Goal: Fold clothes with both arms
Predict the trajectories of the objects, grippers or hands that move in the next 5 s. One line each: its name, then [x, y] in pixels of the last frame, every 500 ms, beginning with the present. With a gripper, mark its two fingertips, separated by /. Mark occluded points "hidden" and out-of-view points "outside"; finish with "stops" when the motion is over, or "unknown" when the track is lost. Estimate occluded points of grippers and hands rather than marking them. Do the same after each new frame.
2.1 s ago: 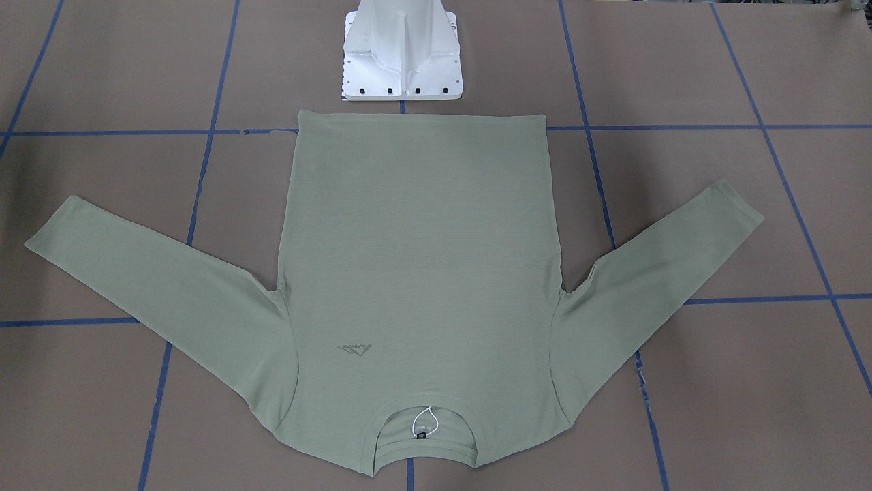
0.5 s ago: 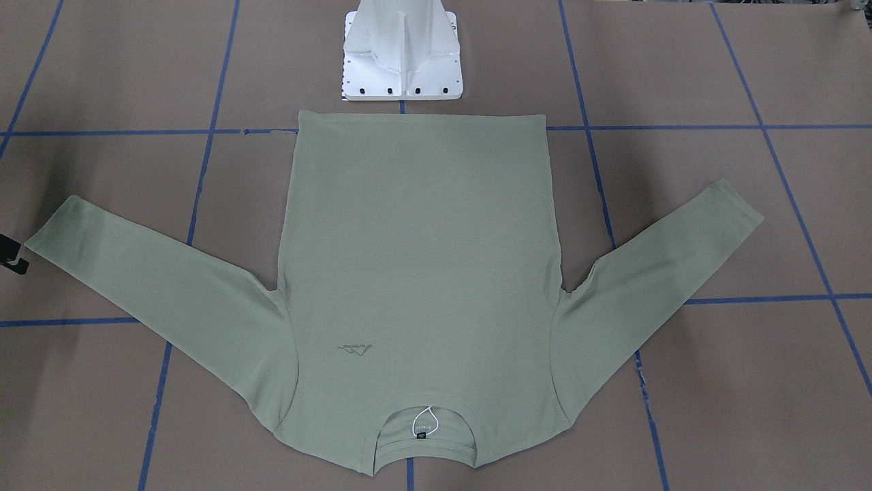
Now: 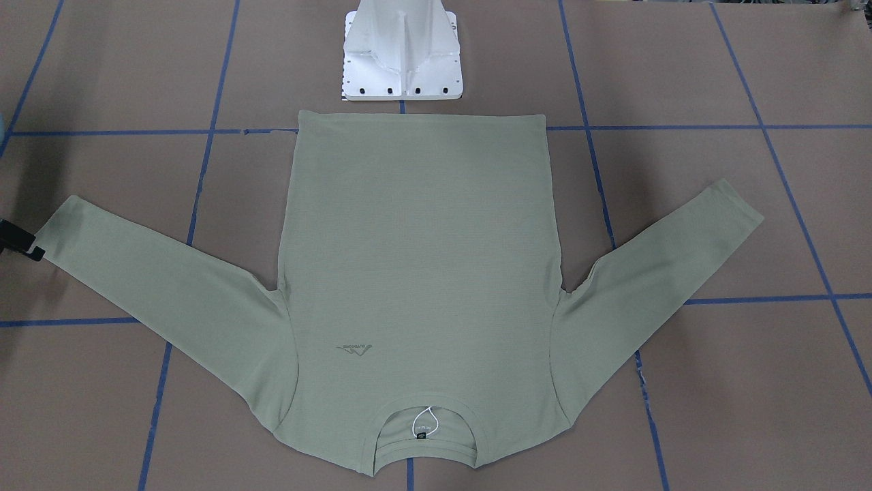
olive green long-sleeve shirt: [411, 291] [411, 291] [412, 291] [412, 291] [417, 291] [425, 294] [432, 294] [439, 293] [446, 292] stops
robot's right gripper: [39, 258]/[1, 255] [42, 247]/[10, 243] [36, 245]/[23, 243] [38, 243]/[37, 243] [62, 234]/[62, 234] [148, 271]/[148, 271] [269, 311]/[268, 311] [388, 334]/[388, 334] [469, 331]/[469, 331] [524, 304]/[524, 304] [542, 293]/[541, 293]

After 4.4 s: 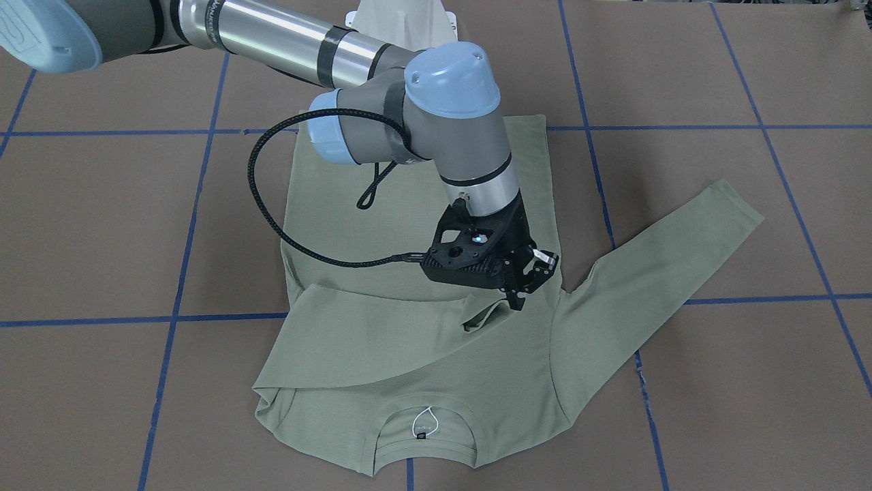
robot's left gripper: outside outside outside outside outside/[854, 258] [840, 260]/[797, 255] [792, 228]/[757, 225] [780, 214]/[747, 211] [776, 217]/[743, 215] [768, 219]/[737, 217] [763, 220]/[740, 219]
robot's right gripper: [514, 312]/[514, 311] [538, 294]/[538, 294] [548, 298]/[547, 298] [578, 307]/[550, 305] [563, 309]/[503, 302] [406, 329]/[359, 318] [353, 320]/[309, 310] [344, 310]/[301, 301] stops

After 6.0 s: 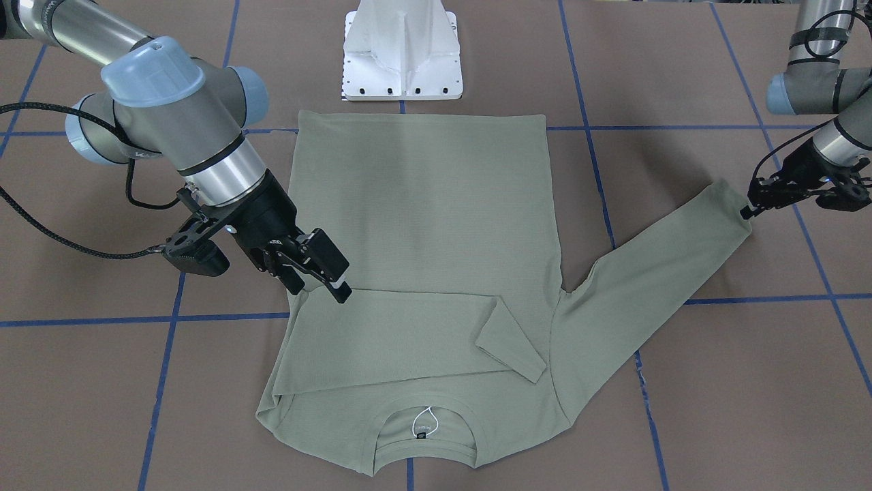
olive green long-sleeve shirt: [451, 291] [449, 291] [441, 292] [430, 292] [425, 291] stops
robot's left gripper: [743, 217]/[741, 217] [719, 219]/[717, 219] [648, 243]/[647, 242] [476, 272]/[474, 271] [344, 302]/[342, 302] [296, 327]/[294, 327] [287, 327]/[284, 327] [292, 339]/[280, 339] [315, 309]/[269, 306] [359, 278]/[319, 272] [394, 250]/[358, 241]
robot's right gripper: [344, 302]/[301, 294] [313, 305]/[271, 296] [217, 308]/[175, 301] [153, 313]/[114, 303] [121, 305]/[83, 296] [111, 306]/[72, 297] [111, 308]/[72, 299] [116, 306]/[77, 297] [220, 269]/[182, 261] [287, 199]/[254, 194] [317, 160]/[287, 155]

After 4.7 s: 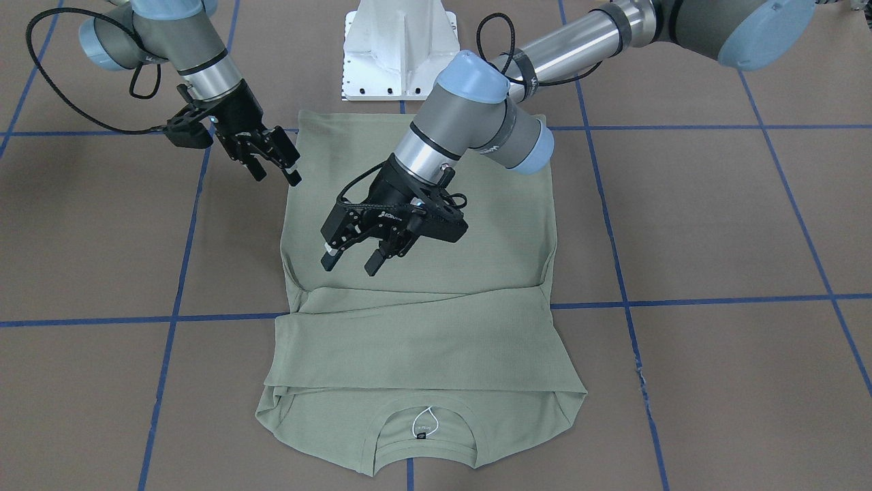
robot's left gripper: [365, 275]/[325, 269] [409, 238]/[374, 229] [430, 228]/[395, 218] [432, 229]/[396, 219] [432, 229]/[396, 219] [433, 228]/[396, 219] [463, 207]/[431, 206] [504, 147]/[473, 153] [533, 122]/[504, 133] [548, 119]/[521, 130] [546, 116]/[522, 127]
robot's right gripper: [295, 188]/[263, 182] [325, 147]/[296, 142] [330, 126]/[304, 117] [323, 121]/[298, 111] [317, 120]/[299, 112] [309, 117]/[309, 116] [308, 107]/[307, 107] stops

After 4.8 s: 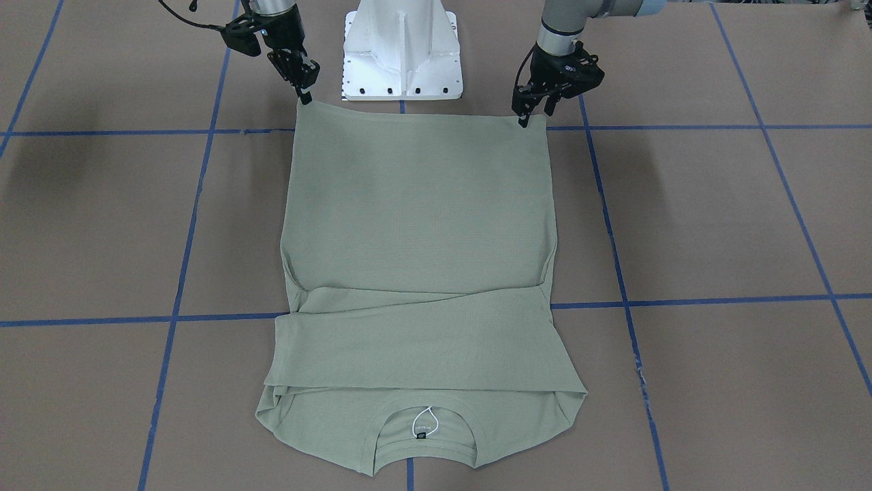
olive green long-sleeve shirt: [421, 289] [421, 289] [420, 289] [418, 286] [413, 272] [410, 265] [411, 269] [413, 283] [415, 311] [417, 322] [419, 327]
robot's left gripper: [546, 116]/[521, 128] [549, 116]/[527, 126] [539, 117]/[532, 121] [520, 99]/[519, 99] [503, 70]/[503, 70] [499, 56]/[498, 56] [506, 87]/[505, 87] [537, 174]/[536, 174] [562, 236]/[561, 237] [582, 280]/[581, 280] [593, 326]/[592, 326]
robot's right gripper: [308, 105]/[307, 104] [309, 104]/[308, 104] [309, 104]/[308, 104] [302, 101]/[302, 100] [285, 85]/[284, 85] [284, 75]/[283, 75] [294, 115]/[293, 115] [279, 188]/[278, 188] [247, 272]/[246, 272] [248, 328]/[247, 327] [255, 373]/[254, 373]

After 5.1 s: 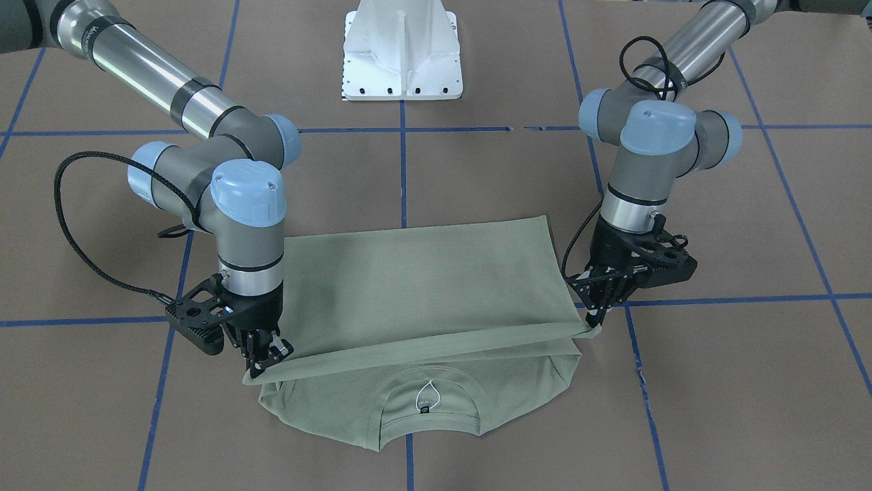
olive green long-sleeve shirt: [420, 327] [420, 328] [419, 329] [418, 329] [417, 329] [417, 329] [417, 329] [417, 329] [417, 329] [391, 286] [357, 231]
robot's left gripper: [592, 331]/[591, 331] [589, 343]/[588, 344] [592, 352]/[585, 353] [605, 353]/[581, 359] [610, 358]/[585, 362] [612, 358]/[587, 362] [612, 358]/[588, 362] [612, 357]/[587, 362] [609, 357]/[584, 362] [568, 328]/[544, 331] [535, 256]/[506, 255]
robot's right gripper: [256, 377]/[255, 376] [257, 383]/[256, 382] [262, 387]/[257, 384] [282, 403]/[246, 377] [282, 335]/[248, 313] [281, 272]/[253, 253] [280, 263]/[257, 246] [275, 254]/[268, 249] [274, 242]/[274, 242] [261, 173]/[261, 172] [276, 86]/[276, 85]

